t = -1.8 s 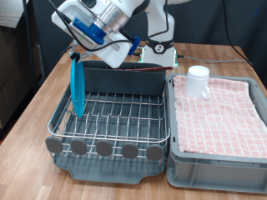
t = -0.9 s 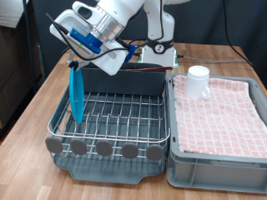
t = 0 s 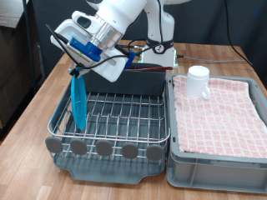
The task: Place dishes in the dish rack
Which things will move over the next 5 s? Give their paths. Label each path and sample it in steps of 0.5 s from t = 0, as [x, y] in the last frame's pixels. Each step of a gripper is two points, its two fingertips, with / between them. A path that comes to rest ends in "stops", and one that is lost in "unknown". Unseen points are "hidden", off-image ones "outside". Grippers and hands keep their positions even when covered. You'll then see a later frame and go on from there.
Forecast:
blue plate: [79, 99] [73, 105] stops
gripper: [73, 76]/[74, 76] [70, 74]/[76, 78] [56, 62]/[80, 78] [55, 48]/[84, 63] [65, 36]/[97, 48] [83, 35]/[115, 46] [124, 45]/[155, 52] [156, 44]/[186, 50] [167, 39]/[197, 45] [195, 33]/[225, 37] [205, 29]/[233, 32]

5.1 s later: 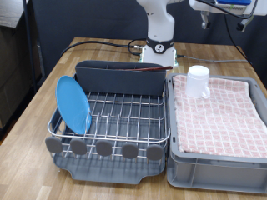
gripper: [207, 28]/[235, 30] [206, 28]/[233, 30] [213, 51]/[235, 50] [217, 64]/[239, 62] [215, 73]/[236, 70] [208, 81]/[229, 78] [202, 86]/[222, 82] [198, 90]/[218, 85] [196, 92]/[216, 87] [203, 90]/[209, 89] [207, 88]/[208, 88]

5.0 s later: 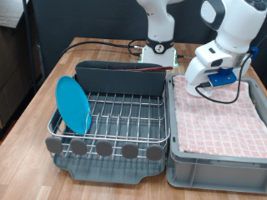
white mug: [199, 80] [204, 71] [206, 66] [198, 67] [181, 76] [170, 84] [172, 90] [168, 98] [164, 105] [162, 119] [160, 135]
gripper: [207, 88]/[208, 88] [211, 78]/[213, 78] [213, 71]/[215, 71] [204, 72]/[207, 72] [188, 81]/[190, 81] [178, 89]/[181, 90] [180, 96]/[183, 97] [173, 104]/[176, 104] [169, 109]/[172, 110] [166, 125]/[169, 125] [164, 141]/[167, 142]

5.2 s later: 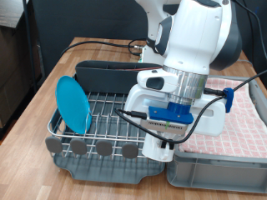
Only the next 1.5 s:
white mug: [159, 141] [158, 148] [156, 155] [155, 162]
gripper: [164, 147]/[167, 147] [164, 156]/[167, 156] [156, 158]/[180, 161] [153, 149]/[188, 154]

